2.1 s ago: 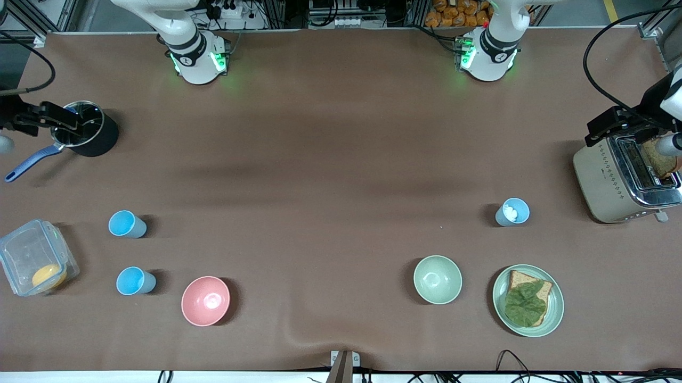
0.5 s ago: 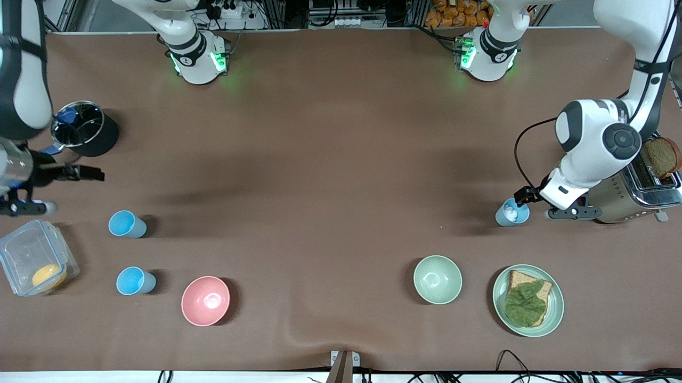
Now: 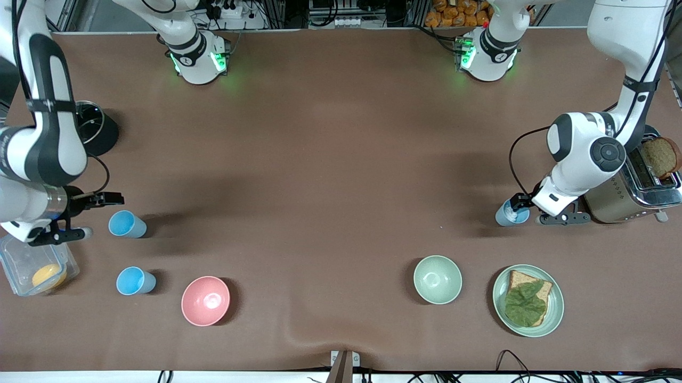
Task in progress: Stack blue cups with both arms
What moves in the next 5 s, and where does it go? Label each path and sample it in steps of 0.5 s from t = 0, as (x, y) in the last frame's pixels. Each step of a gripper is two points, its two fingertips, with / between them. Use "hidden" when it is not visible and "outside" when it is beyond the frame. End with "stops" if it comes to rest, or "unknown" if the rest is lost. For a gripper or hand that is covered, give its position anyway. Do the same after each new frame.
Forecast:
pale blue cup with white contents: (513, 212) (511, 214) (467, 213) (424, 202) (382, 191) (345, 182) stops
blue cup: (127, 224) (127, 224) (128, 224) (136, 216) (144, 207) (161, 197) (230, 182) (293, 171) (327, 170) (347, 172) (346, 174)
robot's left gripper: (515, 209)/(539, 208) (522, 215)/(525, 215) (476, 213)/(477, 213) (391, 184)/(392, 184) (360, 179)/(361, 179) (353, 179)/(357, 177) (362, 182)/(388, 171) (436, 189)/(470, 177) (518, 190)/(557, 183) (546, 162)/(589, 154) (569, 144)/(616, 135)
robot's right gripper: (89, 206)/(121, 201) (93, 227)/(121, 215) (104, 229)/(129, 217) (116, 225)/(122, 222) (119, 221)/(120, 221) (149, 205)/(150, 204) (218, 190)/(219, 190) (288, 172)/(289, 172) (322, 169)/(323, 169) (337, 171)/(338, 171) (336, 170)/(337, 170)

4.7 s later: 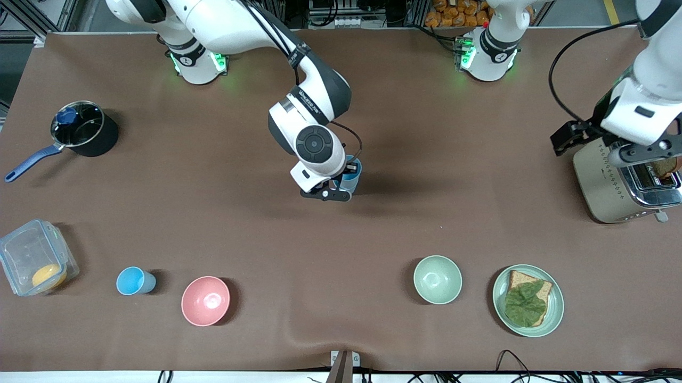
robot's left gripper: (559, 151)/(603, 142) (580, 143)/(627, 137) (589, 143)/(635, 139) stops
robot's right gripper: (336, 170)/(338, 170) (336, 170)/(337, 170) (335, 170)/(336, 170) (320, 169)/(343, 172) (273, 176)/(304, 177) (230, 177)/(259, 173) (184, 179)/(211, 172) (185, 161)/(210, 151) (179, 134)/(203, 121) (151, 134)/(178, 121) (95, 134)/(131, 126)

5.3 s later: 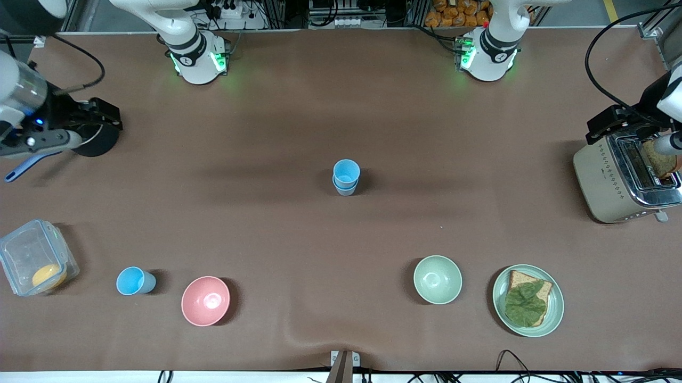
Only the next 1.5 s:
robot's right gripper: (79, 135)/(120, 127) (53, 133)/(98, 126) (48, 128)/(93, 124) (48, 128)/(93, 124)

